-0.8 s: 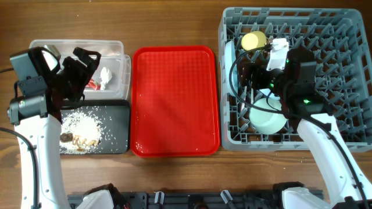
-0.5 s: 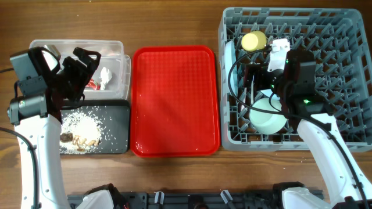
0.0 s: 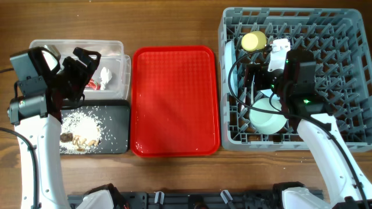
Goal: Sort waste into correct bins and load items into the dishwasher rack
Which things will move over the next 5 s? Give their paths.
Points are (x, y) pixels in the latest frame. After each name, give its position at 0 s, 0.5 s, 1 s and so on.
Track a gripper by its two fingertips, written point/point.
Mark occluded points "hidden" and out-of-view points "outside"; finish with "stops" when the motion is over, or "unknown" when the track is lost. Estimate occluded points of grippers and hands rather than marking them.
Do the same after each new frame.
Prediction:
robot's left gripper: (85, 78)/(99, 55) (85, 78)/(99, 55) (85, 78)/(99, 55) (85, 78)/(99, 55) (85, 78)/(99, 55) (85, 78)/(99, 55) (85, 78)/(99, 55) (85, 78)/(99, 55) (97, 111)/(111, 90) (105, 132)/(121, 115) (93, 96)/(115, 94)
robot's right gripper: (243, 65)/(272, 61) (249, 62)/(279, 57) (266, 86)/(304, 75) (261, 111)/(300, 97) (246, 113)/(277, 101) (244, 115)/(274, 104) stops

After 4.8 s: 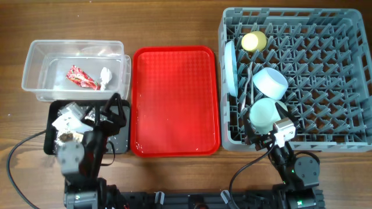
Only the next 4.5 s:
robot's left gripper: (96, 101)/(116, 93) (100, 103)/(124, 102) (95, 113)/(123, 109) (90, 112)/(120, 108) stops

